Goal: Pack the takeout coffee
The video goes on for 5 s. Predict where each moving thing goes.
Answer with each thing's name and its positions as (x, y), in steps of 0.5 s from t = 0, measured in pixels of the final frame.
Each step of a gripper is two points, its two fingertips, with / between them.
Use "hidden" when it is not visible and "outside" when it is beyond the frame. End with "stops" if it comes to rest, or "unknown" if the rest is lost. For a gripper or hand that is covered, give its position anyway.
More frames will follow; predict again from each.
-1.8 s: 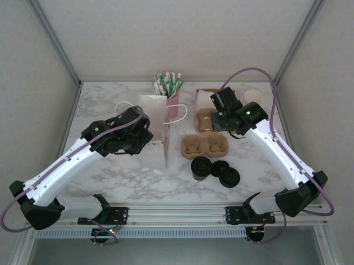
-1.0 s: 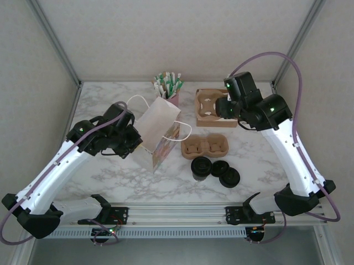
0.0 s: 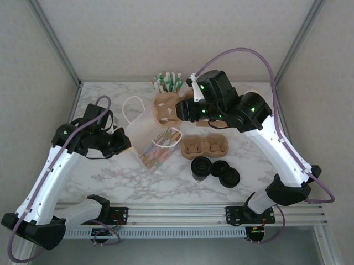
paper bag with handles: (152, 139) (152, 145) (154, 148) (155, 148) (154, 148) (154, 148) (154, 148) (154, 146) stops
brown pulp cup carrier: (185, 108) (175, 108) (156, 117) (147, 126) (148, 131) (148, 133) (148, 134) (148, 133) (148, 132) (149, 134) (147, 136)
robot's left gripper: (129, 145)/(129, 145) (128, 148)/(128, 148) (122, 152)/(132, 145) (109, 152)/(123, 143) (106, 151)/(119, 143) (103, 150)/(116, 142) (102, 150)/(114, 141) (103, 148)/(115, 139) stops
robot's right gripper: (177, 109)/(186, 107) (167, 109)/(175, 108) (148, 119)/(156, 116) (140, 128)/(146, 125) (144, 130)/(151, 127) (147, 133)/(154, 129) (148, 134)/(155, 130) (146, 131)/(154, 128) (148, 131)/(156, 128) (148, 134)/(157, 131) (146, 138)/(155, 134)

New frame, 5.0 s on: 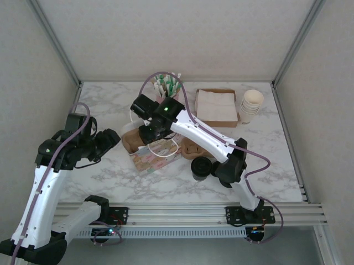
brown pulp cup carrier: (147, 136) (148, 138) (150, 140) (152, 142) (152, 142) (152, 142) (152, 142) (152, 142) (152, 146) (152, 148) (152, 149)
robot's left gripper: (104, 148)/(115, 139) (105, 148)/(116, 139) (105, 148)/(116, 138) (105, 147)/(116, 138) (106, 146)/(117, 136) (106, 146)/(117, 136) (106, 146)/(117, 136) (104, 143)/(113, 134) (108, 140)/(118, 130) (109, 138)/(120, 129) (119, 113)/(134, 110)
robot's right gripper: (146, 138)/(155, 134) (144, 139)/(154, 134) (143, 138)/(153, 134) (142, 139)/(152, 134) (140, 138)/(151, 133) (142, 137)/(147, 135) (141, 137)/(143, 136) (141, 135)/(141, 135) (140, 139)/(140, 139) (133, 130)/(133, 130) (145, 117)/(145, 117)

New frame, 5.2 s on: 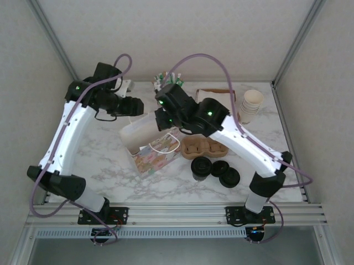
paper bag with handles: (152, 144) (151, 143) (153, 136) (159, 139) stops
brown pulp cup carrier: (152, 149) (152, 149) (156, 143) (159, 146) stops
robot's left gripper: (128, 111)/(141, 111) (137, 115)/(147, 118) (140, 117)/(140, 117) (144, 129)/(144, 129) (135, 132)/(150, 124) (116, 127)/(131, 116) (108, 139)/(122, 128) (116, 141)/(125, 134) (120, 141)/(122, 139) (121, 141)/(123, 139) (124, 140)/(126, 139)
robot's right gripper: (160, 114)/(160, 114) (172, 116)/(174, 116) (175, 114)/(177, 114) (168, 114)/(168, 114) (159, 118)/(159, 118) (155, 130)/(155, 130) (155, 139)/(156, 138) (154, 143)/(155, 142) (151, 143)/(155, 142) (151, 140)/(156, 139) (151, 145)/(157, 143)

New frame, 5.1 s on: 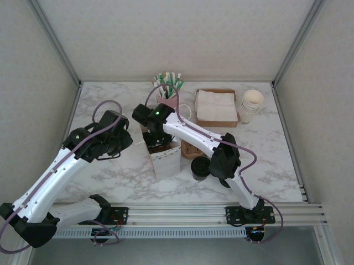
paper bag with handles: (160, 141) (159, 140) (158, 139) (157, 139) (157, 139) (156, 138) (154, 138) (152, 138) stops
robot's left gripper: (124, 140)/(126, 138) (124, 138)/(127, 137) (124, 138)/(127, 137) (124, 138)/(127, 136) (125, 137)/(127, 136) (125, 137)/(127, 135) (125, 137)/(127, 135) (122, 140)/(126, 138) (120, 140)/(128, 134) (106, 133)/(121, 121) (98, 126)/(114, 114)
robot's right gripper: (152, 147)/(158, 145) (153, 151)/(159, 149) (158, 157)/(164, 155) (158, 160)/(163, 158) (158, 161)/(163, 159) (156, 160)/(162, 158) (143, 142)/(153, 139) (141, 127)/(151, 124) (152, 112)/(164, 109) (188, 123)/(205, 117) (205, 132)/(223, 129)

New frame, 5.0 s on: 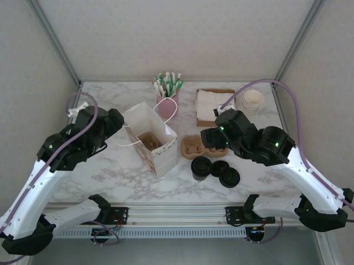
black lidded coffee cup: (201, 168) (201, 168) (201, 168) (201, 168) (201, 168) (201, 168) (201, 168) (201, 166) (200, 154) (198, 142) (193, 130)
robot's left gripper: (98, 126)/(114, 114) (100, 125)/(117, 114) (101, 127)/(117, 115) (102, 128)/(118, 116) (102, 128)/(118, 116) (102, 129)/(118, 118) (102, 130)/(118, 117) (102, 130)/(118, 117) (89, 110)/(103, 99) (107, 106)/(117, 97) (138, 119)/(147, 113)
robot's right gripper: (205, 132)/(223, 128) (211, 149)/(232, 147) (208, 165)/(230, 163) (199, 166)/(219, 163) (193, 168)/(211, 164) (192, 167)/(208, 162) (192, 167)/(209, 162) (193, 168)/(208, 163) (192, 150)/(207, 146) (194, 144)/(209, 137) (194, 132)/(210, 126)

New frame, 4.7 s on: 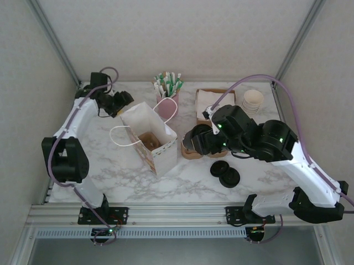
paper bag with handles: (150, 138) (154, 141) (162, 150) stops
brown pulp cup carrier: (154, 147) (156, 149) (162, 156) stops
black lidded coffee cup: (197, 137) (190, 124) (175, 126) (160, 132) (158, 138) (156, 146) (157, 148) stops
robot's left gripper: (122, 110)/(132, 102) (142, 125)/(151, 119) (154, 131)/(163, 126) (146, 127)/(157, 121) (137, 128)/(148, 122) (136, 130)/(147, 124) (135, 133)/(146, 127) (136, 134)/(146, 128) (134, 139)/(145, 133) (131, 140)/(142, 133) (129, 138)/(139, 131)
robot's right gripper: (195, 140)/(210, 134) (188, 127)/(203, 121) (172, 129)/(187, 121) (154, 134)/(168, 125) (152, 139)/(165, 129) (151, 147)/(162, 136) (153, 149)/(164, 139) (152, 148)/(164, 139) (150, 148)/(161, 139) stops

